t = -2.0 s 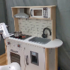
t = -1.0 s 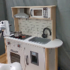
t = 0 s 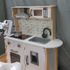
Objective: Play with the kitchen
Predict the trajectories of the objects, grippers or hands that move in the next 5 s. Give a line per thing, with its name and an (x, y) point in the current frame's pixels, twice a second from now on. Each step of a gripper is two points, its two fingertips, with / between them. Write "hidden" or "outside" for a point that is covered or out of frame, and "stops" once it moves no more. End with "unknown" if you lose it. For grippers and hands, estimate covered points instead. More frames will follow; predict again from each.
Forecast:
gripper: (14, 27)/(13, 33) (14, 28)/(12, 34) (14, 29)/(11, 34) (15, 29)/(11, 34) (15, 30)/(11, 34) (16, 31)/(11, 34) (16, 30)/(11, 34) (17, 30)/(12, 34) (17, 31)/(12, 34) (17, 31)/(13, 34) (17, 33)/(12, 35)

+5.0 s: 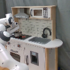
gripper: (17, 33)/(12, 35) (16, 32)/(12, 34) (14, 29)/(10, 31) (14, 27)/(10, 30) (14, 24)/(11, 28) (14, 21)/(11, 25) (13, 19)/(11, 23) (13, 17)/(11, 21) (13, 15)/(12, 19) (13, 14)/(13, 17) (13, 15)/(13, 17)

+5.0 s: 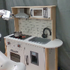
gripper: (13, 15)/(13, 17) (14, 15)/(14, 18) (14, 16)/(14, 19) (14, 17)/(14, 19) (14, 18)/(15, 20) (14, 19)/(15, 21) (13, 20)/(15, 22) (13, 21)/(15, 23) (13, 21)/(15, 23) (13, 21)/(16, 22) (15, 20)/(19, 21)

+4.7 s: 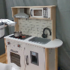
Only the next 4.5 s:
gripper: (14, 21)/(17, 22) (16, 19)/(20, 20) (19, 18)/(23, 19) (21, 17)/(25, 18) (23, 16)/(28, 17) (25, 16)/(30, 17) (28, 16)/(33, 17) (29, 16)/(34, 16) (30, 15)/(34, 16) (29, 15)/(34, 15)

